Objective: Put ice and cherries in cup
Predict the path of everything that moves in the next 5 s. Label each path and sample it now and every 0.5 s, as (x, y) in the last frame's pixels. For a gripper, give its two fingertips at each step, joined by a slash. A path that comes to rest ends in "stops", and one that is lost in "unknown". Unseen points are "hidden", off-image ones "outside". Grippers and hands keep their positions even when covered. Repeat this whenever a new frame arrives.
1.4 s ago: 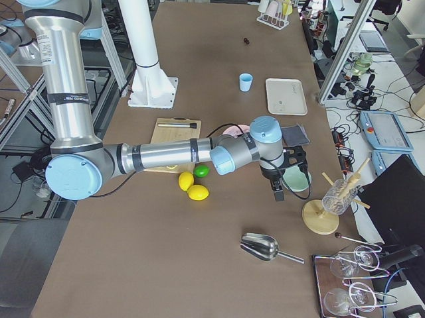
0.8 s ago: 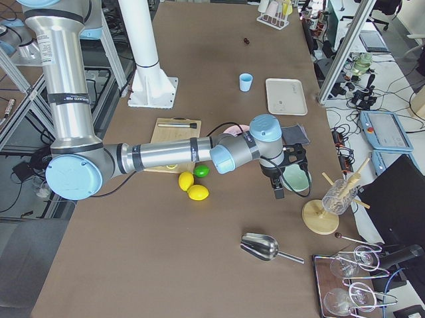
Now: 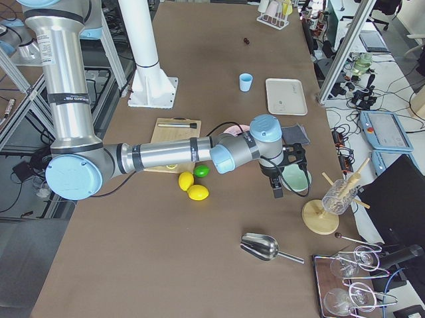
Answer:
robot's right gripper: (272, 173)/(277, 194) (272, 171)/(277, 192) (269, 155)/(273, 174) (261, 131)/(264, 148) (249, 130)/(252, 146) (240, 133)/(243, 146) (238, 138)/(241, 147) (239, 142)/(242, 151) (238, 144)/(241, 152) (238, 145)/(239, 148) (242, 140)/(243, 143)

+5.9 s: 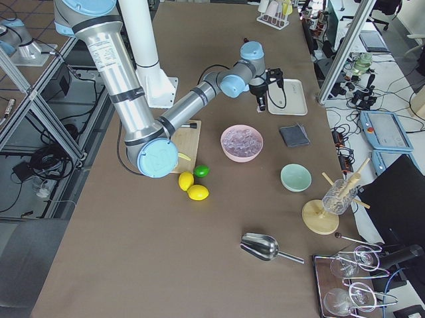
clear ice cube: (260, 110) (254, 95) (248, 80) (248, 75) (250, 74) (248, 77) (247, 79) hidden hidden hidden hidden
robot's right gripper: (262, 104)/(263, 108) (256, 82)/(256, 85) (248, 74)/(248, 78) (251, 72)/(251, 75) (251, 70)/(252, 73) (249, 69)/(250, 75) (248, 66)/(251, 79) (258, 87)/(262, 102) (261, 120)/(263, 135) (258, 134)/(259, 145) (251, 136)/(252, 147)

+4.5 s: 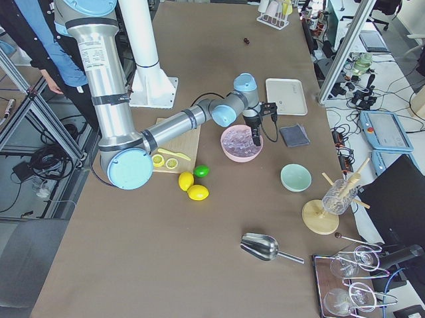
clear ice cube: (242, 148) (242, 148) (242, 148) (242, 148) (242, 147) (242, 144) (251, 128) (257, 112) (256, 97) (255, 83) (253, 73)
robot's right gripper: (258, 134)/(259, 145) (251, 136)/(251, 147) (244, 138)/(245, 148) (241, 142)/(241, 152) (240, 145)/(240, 151) (242, 143)/(242, 147) (248, 135)/(248, 139) (258, 108)/(258, 112) (258, 86)/(258, 90) (252, 76)/(252, 79) (253, 71)/(254, 75)

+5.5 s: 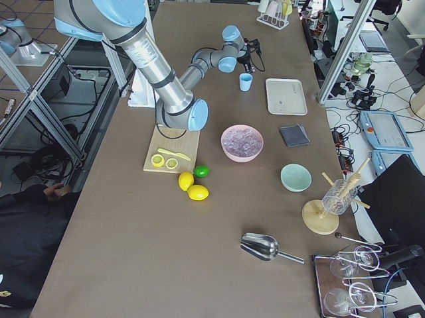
clear ice cube: (252, 70) (248, 75) (246, 79) hidden hidden hidden hidden hidden hidden hidden hidden
robot's right gripper: (251, 69)/(252, 72) (247, 71)/(248, 75) (245, 67)/(248, 77) (256, 74)/(260, 87) (270, 89)/(274, 104) (262, 115)/(263, 129) (255, 130)/(252, 145) (249, 134)/(245, 147) (243, 138)/(239, 148) (238, 139)/(235, 148) (237, 141)/(234, 150)

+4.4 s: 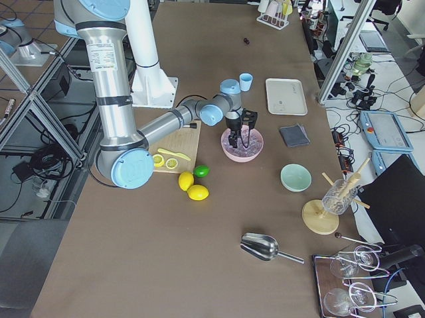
clear ice cube: (234, 149) (234, 149) (234, 149) (235, 148) (241, 138) (255, 103) (252, 94) (250, 84) (248, 76) (246, 79) hidden
robot's left gripper: outside outside outside outside outside outside outside outside/(260, 3) outside/(259, 4) outside/(260, 4) (265, 8)/(262, 14)
robot's right gripper: (239, 138)/(236, 148) (237, 141)/(234, 149) (237, 144)/(234, 152) (237, 147)/(236, 151) (246, 137)/(244, 142) (259, 95)/(259, 100) (256, 70)/(257, 74) (253, 66)/(253, 70) (250, 72)/(250, 76) (247, 70)/(248, 78) (256, 72)/(259, 85)

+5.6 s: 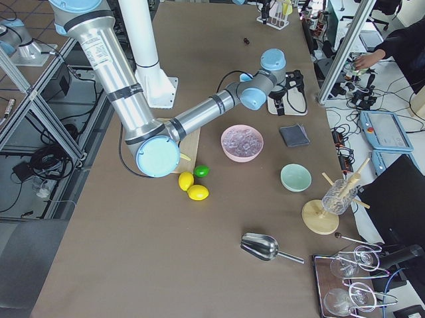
dark red cherries: (246, 41) (246, 41) (246, 41) (246, 41) (246, 41) (246, 41) (246, 41) (246, 41) (247, 41) (255, 38) (264, 35)
robot's left gripper: (266, 19)/(263, 25) (266, 23)/(264, 30) (265, 25)/(263, 32) (264, 28)/(262, 35) (257, 34)/(256, 40) (249, 37)/(248, 43) (247, 42)/(245, 47) (246, 43)/(245, 47) (248, 43)/(248, 45) (253, 36)/(253, 38) (265, 34)/(265, 35)
robot's right gripper: (276, 99)/(281, 115) (277, 134)/(284, 153) (274, 164)/(283, 185) (273, 175)/(283, 197) (273, 176)/(283, 198) (275, 176)/(285, 197) (275, 175)/(286, 197) (275, 175)/(286, 196) (275, 174)/(286, 195) (280, 166)/(291, 187) (280, 161)/(292, 182)

